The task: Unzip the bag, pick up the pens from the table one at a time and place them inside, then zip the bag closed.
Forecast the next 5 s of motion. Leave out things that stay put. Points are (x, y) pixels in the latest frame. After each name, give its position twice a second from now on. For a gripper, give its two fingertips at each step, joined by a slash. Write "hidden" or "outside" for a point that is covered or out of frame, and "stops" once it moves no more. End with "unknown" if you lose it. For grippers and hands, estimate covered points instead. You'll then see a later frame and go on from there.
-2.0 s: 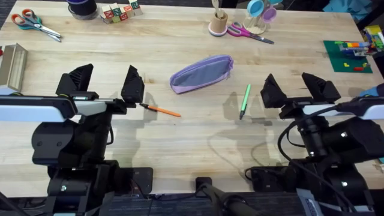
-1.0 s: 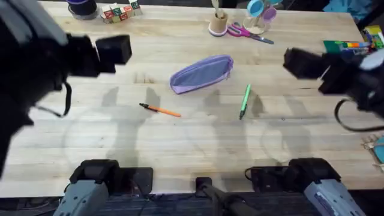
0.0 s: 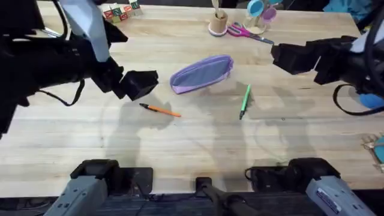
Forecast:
robot's left gripper: (129, 39)/(155, 69) (133, 39)/(157, 71) (153, 50)/(168, 75) (175, 61)/(184, 84) (182, 73)/(183, 74) (182, 70)/(182, 70) stops
robot's right gripper: (276, 47)/(308, 43) (277, 45)/(309, 41) (280, 36)/(314, 31) (280, 36)/(314, 31) (280, 36)/(314, 32) (269, 57)/(299, 54) (250, 58)/(275, 55) (239, 59)/(262, 57) (228, 63)/(249, 60) (224, 65)/(239, 64) (230, 63)/(230, 63)

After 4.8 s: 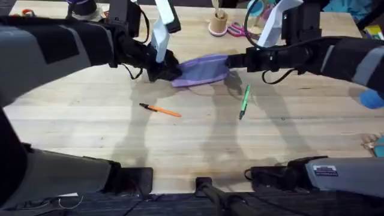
robot's left gripper: (182, 70)/(182, 70) (182, 70)/(182, 70) (183, 69)/(183, 69) (182, 69)/(183, 69) (181, 69)/(181, 69) (180, 69)/(180, 69) (182, 69)/(183, 70) (182, 69)/(182, 69) (182, 69)/(182, 70) (180, 57)/(188, 80) (179, 51)/(188, 75)
robot's right gripper: (227, 64)/(233, 63) (230, 63)/(230, 63) (235, 52)/(235, 52) (222, 54)/(222, 54) (192, 56)/(192, 56) (172, 64)/(172, 64) (172, 65)/(189, 59) (192, 66)/(210, 52) (217, 73)/(234, 46) (222, 62)/(238, 28) (224, 47)/(231, 29)

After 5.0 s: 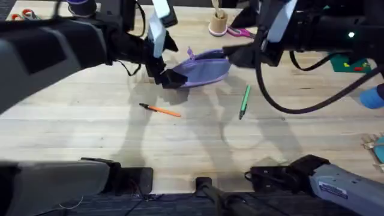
robot's left gripper: (179, 51)/(188, 75) (160, 49)/(172, 73) (160, 50)/(173, 75) (159, 45)/(172, 71) stops
robot's right gripper: (224, 47)/(231, 29) (212, 35)/(212, 35) (208, 54)/(208, 54) (202, 56)/(202, 56) (201, 61)/(201, 61) (202, 76)/(200, 50) (201, 75)/(200, 49) (215, 65)/(225, 34) (252, 42)/(285, 18) (268, 38)/(304, 45) (261, 51)/(294, 62)

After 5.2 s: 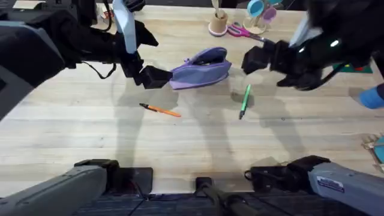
green pen: (245, 101) (245, 101) (245, 101) (242, 88) (238, 73) (234, 52) (232, 37) (232, 30) hidden hidden hidden
robot's right gripper: (250, 72)/(279, 82) (243, 87)/(267, 98) (247, 93)/(262, 99) (255, 94)/(255, 94) (249, 52)/(249, 52) (251, 36)/(251, 36) (237, 20)/(237, 20) (220, 23)/(220, 23) (206, 49)/(206, 49) (209, 63)/(209, 63) (195, 66)/(195, 65)

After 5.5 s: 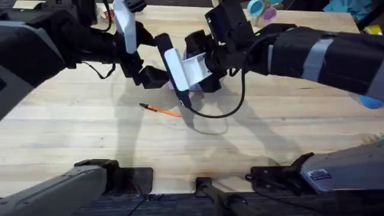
orange pen: (160, 110) (160, 110) (160, 110) (160, 110) (160, 110) (160, 110) (160, 109) (161, 108) (161, 106) (160, 113) (173, 92)
robot's left gripper: (158, 45)/(171, 71) (158, 45)/(171, 71) (151, 50)/(166, 79) (161, 88)/(160, 123) (162, 87)/(158, 121) (168, 97)/(161, 125) (168, 97)/(164, 121) (169, 98)/(165, 121) (168, 107)/(168, 108) (168, 108)/(168, 108) (166, 101)/(166, 101)
robot's right gripper: (197, 80)/(188, 55) (198, 77)/(193, 48) (202, 61)/(208, 27) (204, 50)/(222, 19) (204, 38)/(228, 10) (210, 29)/(236, 2) (210, 28)/(237, 2) (211, 28)/(238, 1) (218, 23)/outside (220, 16)/outside (226, 10)/outside

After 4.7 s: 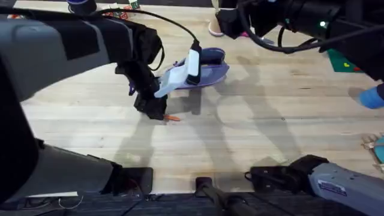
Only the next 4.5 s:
orange pen: (159, 116) (182, 76) (205, 36) (220, 40) (207, 61) (191, 64) (193, 67) hidden hidden hidden
robot's left gripper: (165, 115)/(165, 115) (173, 79)/(173, 79) (213, 33)/(213, 33) (226, 38)/(226, 38) (212, 58)/(212, 59) (195, 61)/(195, 61) (188, 49)/(201, 67) (188, 48)/(201, 67) (158, 32)/(172, 54) (132, 37)/(144, 60)
robot's right gripper: (223, 10)/outside (238, 5)/outside outside outside outside outside outside outside (241, 9)/outside (208, 10)/outside

